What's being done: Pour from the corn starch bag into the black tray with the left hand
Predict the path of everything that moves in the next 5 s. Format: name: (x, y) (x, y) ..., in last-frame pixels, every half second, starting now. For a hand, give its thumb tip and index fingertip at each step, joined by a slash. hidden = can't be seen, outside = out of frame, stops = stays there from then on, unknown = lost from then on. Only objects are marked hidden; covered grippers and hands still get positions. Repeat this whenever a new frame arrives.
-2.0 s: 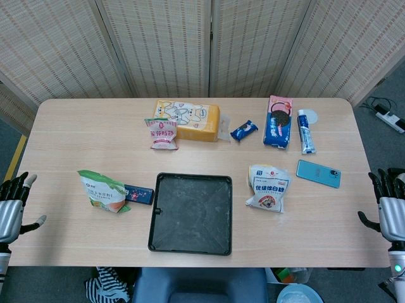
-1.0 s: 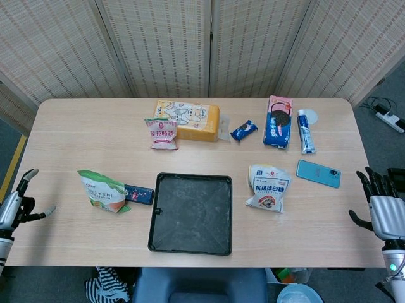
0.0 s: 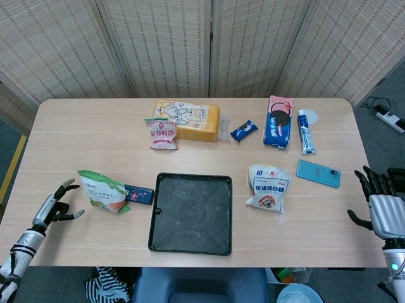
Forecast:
green and white corn starch bag: (104, 191) (104, 191) (104, 191) (113, 189) (118, 193) (101, 195) (101, 200) (105, 211) (115, 222) (125, 226) (127, 229)
left robot hand: (84, 211)/(74, 180) (90, 211)/(83, 181) (100, 215)/(91, 185) (108, 217)/(101, 189) (111, 216)/(107, 194) (103, 216)/(101, 195) (101, 222)/(101, 202) (103, 234)/(106, 214) (105, 242)/(111, 225) (109, 243)/(118, 225) (113, 243)/(121, 226)

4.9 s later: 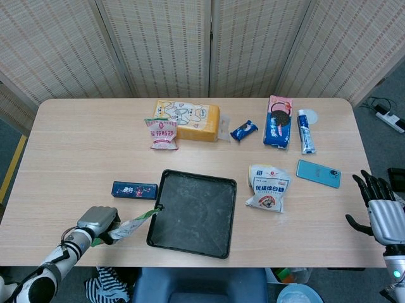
green and white corn starch bag: (127, 228) (129, 232) (133, 232) (135, 231) (136, 229) (137, 227) (141, 224) (146, 214) (135, 198) (118, 192) (114, 199)
left robot hand: (113, 242)/(121, 226) (115, 245)/(124, 228) (118, 244)/(128, 228) (121, 242)/(131, 228) (122, 240)/(133, 226) (124, 237)/(134, 224) (128, 236)/(136, 221) (133, 232)/(139, 213) (124, 219)/(128, 198) (111, 214)/(112, 193) (110, 221)/(108, 200)

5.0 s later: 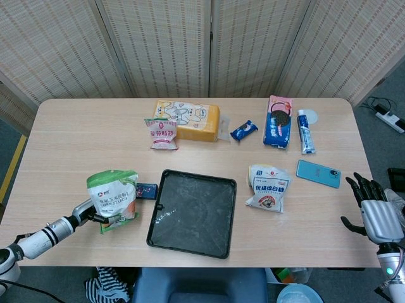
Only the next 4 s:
green and white corn starch bag: (114, 199) (117, 198) (120, 200) (123, 202) (139, 201) stops
left robot hand: (110, 221)/(108, 200) (115, 220)/(112, 199) (118, 221)/(115, 199) (115, 223)/(116, 198) (120, 220)/(121, 184) (105, 219)/(108, 176) (66, 224)/(59, 181) (41, 228)/(28, 185) (40, 228)/(25, 187)
right robot hand: (342, 217)/(346, 177) (342, 217)/(347, 177) (342, 217)/(347, 177) (342, 217)/(347, 177) (343, 217)/(348, 177) (344, 216)/(350, 176) (351, 211)/(360, 171) (356, 208)/(366, 169) (356, 209)/(367, 170)

